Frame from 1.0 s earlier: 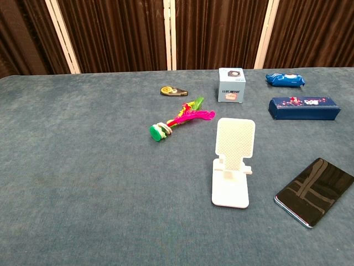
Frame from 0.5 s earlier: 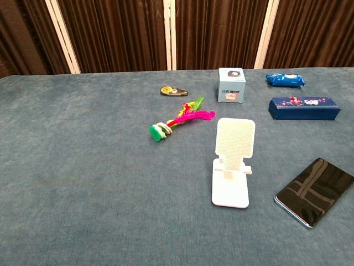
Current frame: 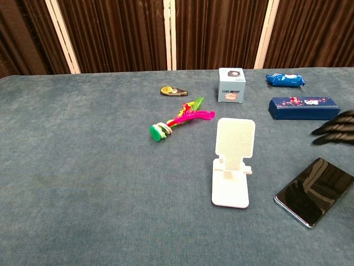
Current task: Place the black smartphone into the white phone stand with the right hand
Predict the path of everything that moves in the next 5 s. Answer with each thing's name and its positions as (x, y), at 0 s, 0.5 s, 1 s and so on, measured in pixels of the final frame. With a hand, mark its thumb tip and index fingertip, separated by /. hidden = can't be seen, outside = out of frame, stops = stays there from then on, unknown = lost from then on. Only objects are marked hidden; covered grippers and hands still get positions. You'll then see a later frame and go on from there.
black smartphone: (315, 191) (315, 191) (315, 191) (319, 191) (339, 179) (344, 137) (307, 95) (267, 95) (247, 110) (243, 119) (242, 124)
right robot hand: (353, 177)/(313, 142) (353, 204)/(278, 170) (349, 206)/(276, 179) (349, 204)/(285, 183) (353, 192)/(306, 173) (348, 153)/(312, 135) (320, 116)/(274, 107) (283, 117)/(236, 119) (265, 133)/(218, 139) (262, 141)/(215, 149) (260, 146)/(214, 154)

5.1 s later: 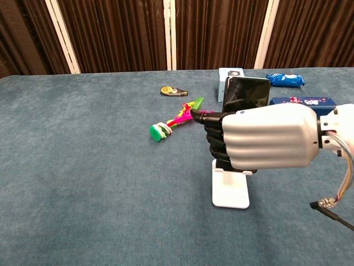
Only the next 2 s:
black smartphone: (242, 125) (238, 127) (235, 127) stops
right robot hand: (260, 147)/(214, 155) (258, 150)/(208, 156) (264, 148)/(202, 149) (274, 136)/(211, 129) outside

